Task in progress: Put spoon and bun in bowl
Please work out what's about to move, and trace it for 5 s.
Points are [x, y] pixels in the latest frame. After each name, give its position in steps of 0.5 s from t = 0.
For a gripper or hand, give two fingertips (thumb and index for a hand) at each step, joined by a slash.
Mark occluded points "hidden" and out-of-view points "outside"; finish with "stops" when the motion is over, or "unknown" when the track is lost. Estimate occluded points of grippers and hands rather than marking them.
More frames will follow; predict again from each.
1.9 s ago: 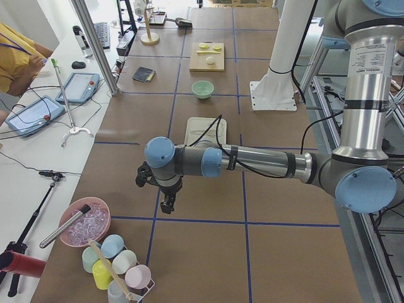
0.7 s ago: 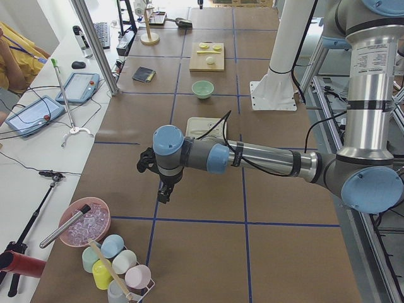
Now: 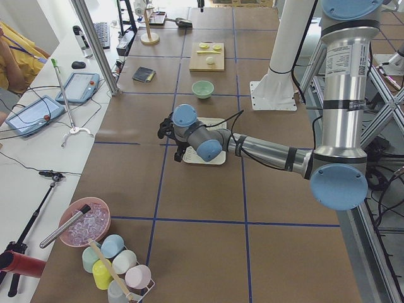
white spoon: hidden hidden hidden [204, 132] [204, 132] [203, 124] [201, 105] [200, 93] [199, 92] hidden hidden
robot's left gripper: [179, 160]/[187, 144] [192, 141]/[196, 126] [198, 134]/[201, 121] [199, 137]/[201, 126] [199, 136]/[200, 129] [199, 129]/[199, 127] [197, 106]/[197, 104] [198, 93]/[197, 91] [198, 93]/[197, 90] [197, 99]/[195, 88] [187, 108]/[187, 95]
robot's right gripper: [204, 13]/[201, 9] [204, 14]/[201, 10] [204, 14]/[201, 10] [202, 15]/[200, 11] [203, 16]/[200, 12] [203, 16]/[200, 12] [203, 16]/[200, 12] [203, 16]/[200, 12] [203, 16]/[201, 13] [203, 24]/[203, 20] [202, 40]/[203, 35]

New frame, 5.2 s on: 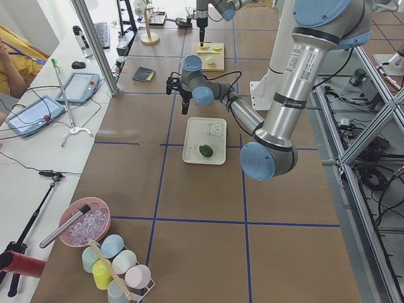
white bun: [210, 60] [210, 60] [210, 60] [210, 60] [210, 60] [208, 63] [203, 76] [204, 83] [204, 90] stops
robot's left gripper: [184, 114]/[186, 100] [176, 126]/[180, 112] [175, 124]/[180, 111] [175, 124]/[180, 110] [175, 124]/[180, 110] [171, 124]/[176, 110] [167, 130]/[173, 115] [166, 130]/[173, 116] [165, 138]/[173, 124] [149, 172]/[162, 157] [149, 193]/[162, 174]
robot's right gripper: [203, 47]/[204, 42] [209, 62]/[209, 55] [209, 64]/[210, 58] [212, 65]/[212, 59] [212, 64]/[212, 60] [209, 67]/[210, 64] [202, 83]/[205, 81] [203, 89]/[207, 84] [201, 81]/[206, 76] [198, 50]/[201, 45] [199, 23]/[200, 18]

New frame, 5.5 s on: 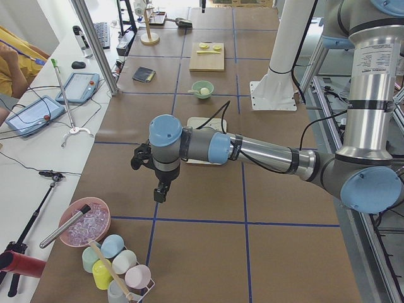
robot's left gripper: [163, 200]/[174, 179] [174, 207]/[183, 186] [179, 212]/[187, 190] [180, 210]/[188, 189] [184, 209]/[191, 187] [183, 208]/[190, 186] [184, 208]/[190, 186] [183, 203]/[188, 181] stops
robot's right gripper: [205, 14]/[205, 9] [207, 12]/[207, 7] [209, 6]/[208, 2] stops

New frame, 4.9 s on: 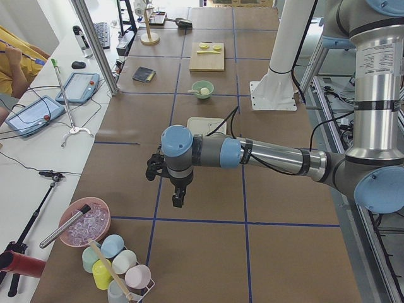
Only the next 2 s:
person's hand: [6, 51]/[9, 47] [12, 52]/[17, 52] [19, 52]/[26, 56] [22, 53]/[30, 59] [22, 53]/[30, 59]

